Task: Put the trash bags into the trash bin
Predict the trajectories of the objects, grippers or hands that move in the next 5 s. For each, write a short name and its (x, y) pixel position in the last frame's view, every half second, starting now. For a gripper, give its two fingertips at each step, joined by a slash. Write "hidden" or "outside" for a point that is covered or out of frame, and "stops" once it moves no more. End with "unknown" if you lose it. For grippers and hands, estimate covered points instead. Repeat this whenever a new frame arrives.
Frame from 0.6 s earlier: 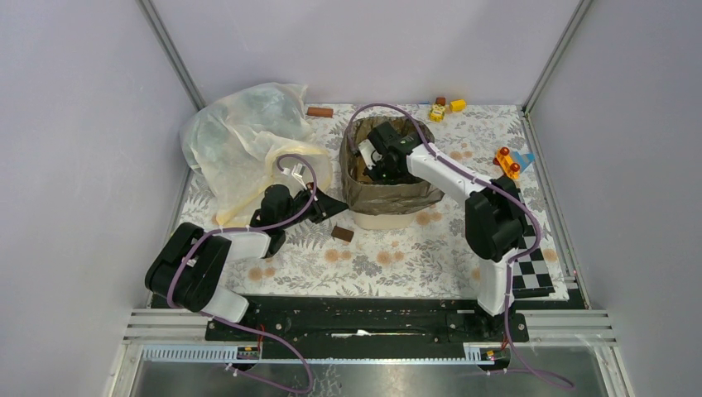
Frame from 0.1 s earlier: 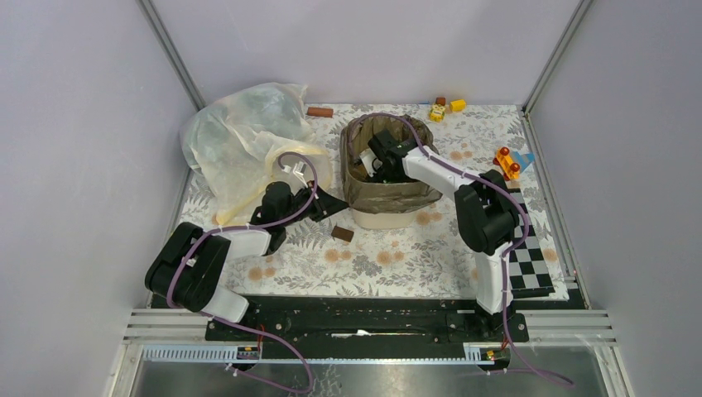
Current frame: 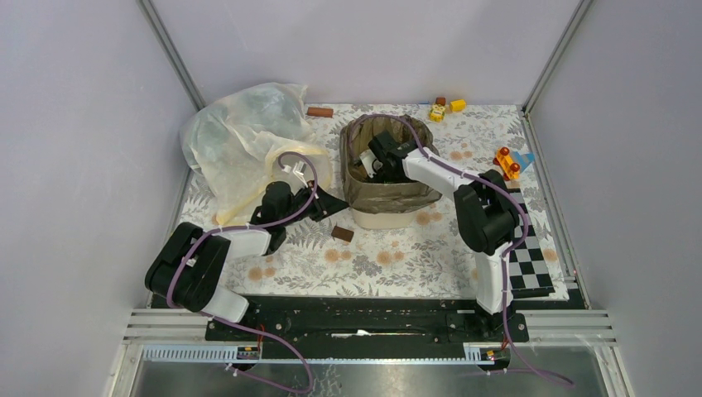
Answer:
robot's left gripper: (348, 203)/(348, 203) (348, 201)/(348, 201) (347, 201)/(347, 201) (335, 195)/(335, 195) (319, 158)/(326, 153) (325, 117)/(330, 111) (338, 123)/(341, 117) (350, 144)/(353, 141) (326, 158)/(334, 153) (294, 160)/(316, 153) (285, 183)/(313, 181)
robot's right gripper: (388, 206)/(388, 206) (390, 211)/(390, 211) (389, 203)/(389, 203) (384, 180)/(385, 179) (401, 141)/(405, 139) (459, 124)/(467, 127) (433, 147)/(439, 150) (423, 166)/(432, 172) (444, 155)/(465, 163) (463, 177)/(491, 184) (466, 182)/(497, 187)

